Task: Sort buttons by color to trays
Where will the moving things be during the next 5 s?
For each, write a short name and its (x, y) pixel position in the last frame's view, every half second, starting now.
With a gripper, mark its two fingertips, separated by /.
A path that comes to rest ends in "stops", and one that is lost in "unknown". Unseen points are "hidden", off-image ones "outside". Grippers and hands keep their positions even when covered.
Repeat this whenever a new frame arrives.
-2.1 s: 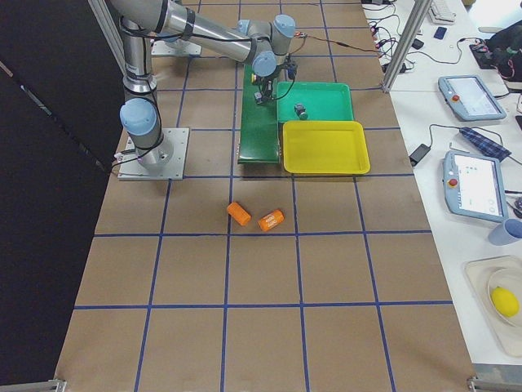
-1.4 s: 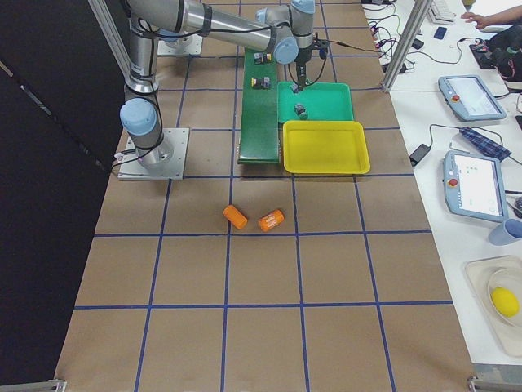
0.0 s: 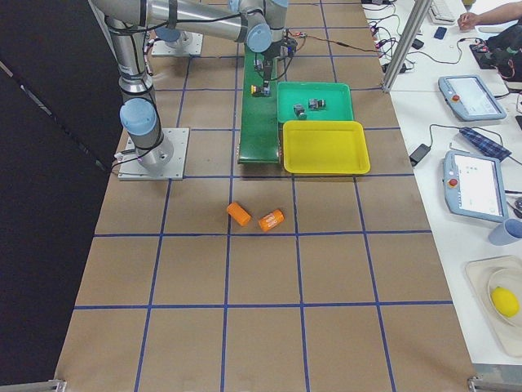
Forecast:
yellow push button: (260, 91) (260, 93) (260, 96) (266, 103) (275, 112) (283, 121) (289, 133) (295, 145) stops
yellow push button: (263, 65) (263, 68) hidden hidden hidden hidden hidden hidden hidden (263, 89) (263, 92)
robot's right gripper: (267, 76)/(266, 88) (265, 84)/(264, 96) (267, 92)/(265, 103) (268, 98)/(267, 104) (274, 99)/(272, 105) (287, 116)/(285, 122) (298, 133)/(297, 142) (284, 105)/(281, 120) (269, 83)/(265, 97) (265, 74)/(261, 88) (262, 80)/(258, 95)

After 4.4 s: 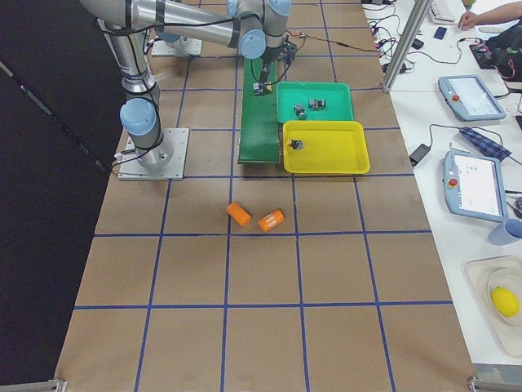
yellow push button: (263, 89) (263, 91) (263, 94) (263, 96) (277, 96) (291, 95) (296, 107) (300, 119) (304, 131) stops
robot's right gripper: (265, 74)/(262, 88) (262, 79)/(258, 94) (262, 86)/(259, 100) (261, 93)/(259, 101) (268, 89)/(267, 95) (289, 95)/(288, 101) (303, 118)/(303, 125) (306, 112)/(308, 128) (295, 87)/(296, 104) (267, 64)/(265, 81) (260, 59)/(257, 74)

